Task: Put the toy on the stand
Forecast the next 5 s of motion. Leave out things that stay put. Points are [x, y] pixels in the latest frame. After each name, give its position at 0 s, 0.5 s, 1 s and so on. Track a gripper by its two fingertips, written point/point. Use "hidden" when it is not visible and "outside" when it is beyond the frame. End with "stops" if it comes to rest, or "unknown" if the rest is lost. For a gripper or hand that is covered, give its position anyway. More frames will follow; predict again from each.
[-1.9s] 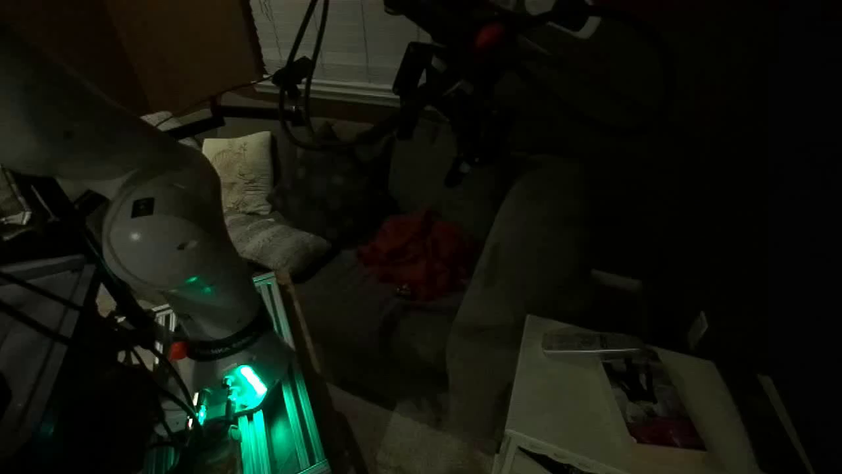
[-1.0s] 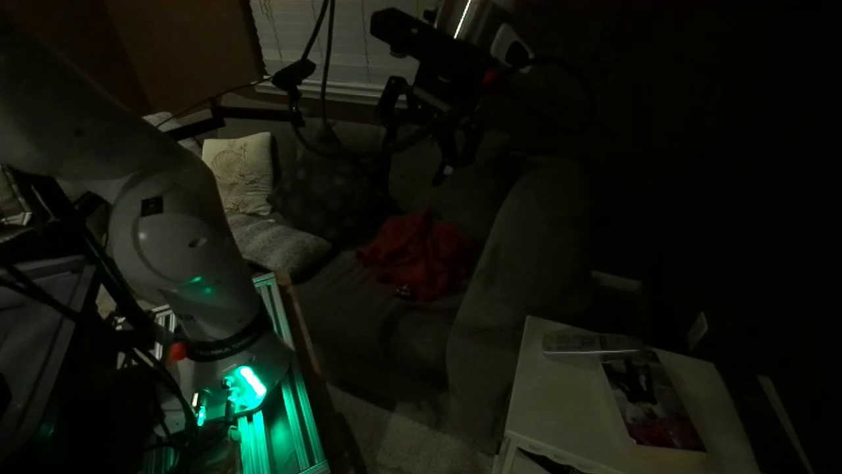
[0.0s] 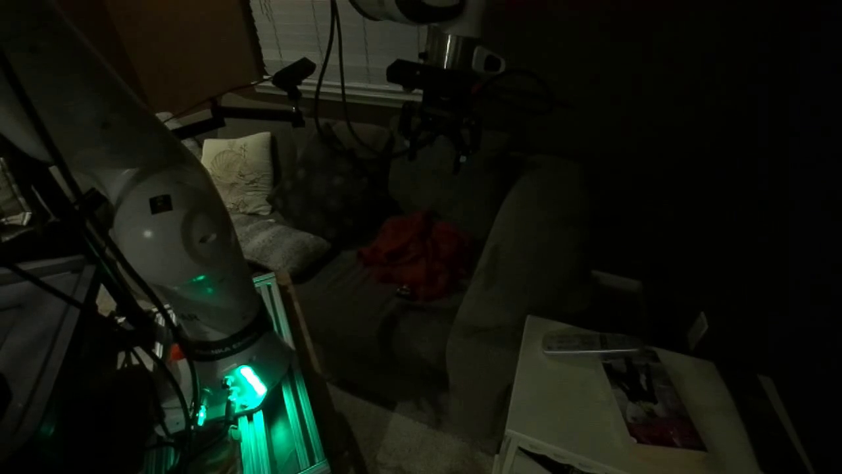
gripper: [457, 172]/[416, 161] [439, 224]/[408, 208] [429, 238]/[398, 223] [427, 236]/[397, 226] [410, 250]/[383, 242] [423, 261]/[398, 249] [423, 268]/[400, 254] [408, 289]/[387, 275] [410, 285]/[389, 271] [412, 289]/[392, 277] [417, 292]/[396, 283]

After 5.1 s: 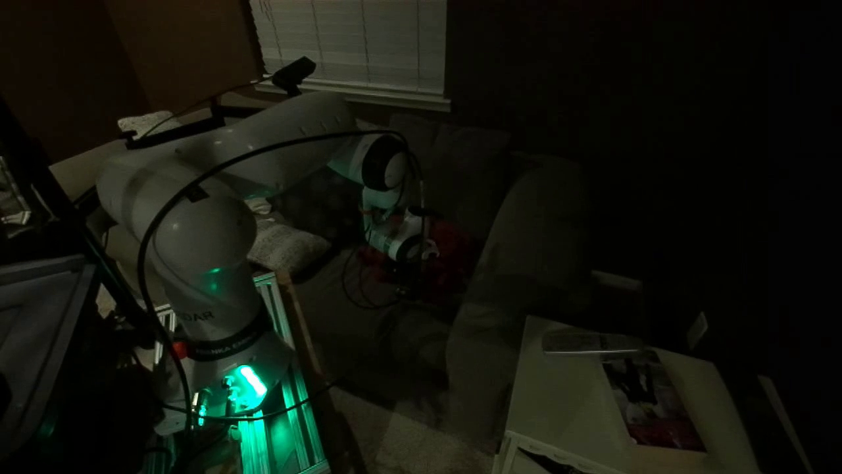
small toy truck: [405, 291] [405, 291] [405, 291] [404, 297] [401, 288] [399, 277] [433, 259] [430, 266] [433, 264] [456, 269] [479, 305]
gripper: [417, 293]/[397, 283] [415, 295]/[401, 288] [412, 298]/[398, 290] [408, 307]/[396, 298] [407, 287]/[398, 277] [409, 282]/[400, 271] [432, 267]/[425, 255] [426, 273]/[427, 258] [428, 269]/[430, 253] [451, 270]/[450, 254] [474, 312]/[474, 291]

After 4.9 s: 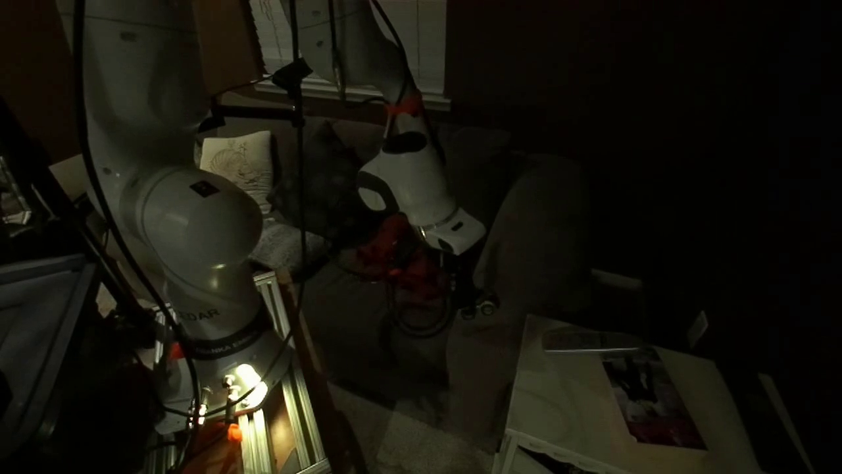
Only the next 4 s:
small toy truck: [478, 305] [486, 304] [509, 321] [532, 341] [554, 360] [575, 378] [580, 388] [584, 397] [588, 406]
gripper: [471, 312]/[471, 291] [478, 307]/[480, 286] [494, 330]/[502, 303] [506, 342]/[518, 314] [561, 363]/[571, 332] [559, 384]/[568, 353] [576, 409]/[585, 376] [572, 410]/[580, 378] [581, 425]/[595, 378]

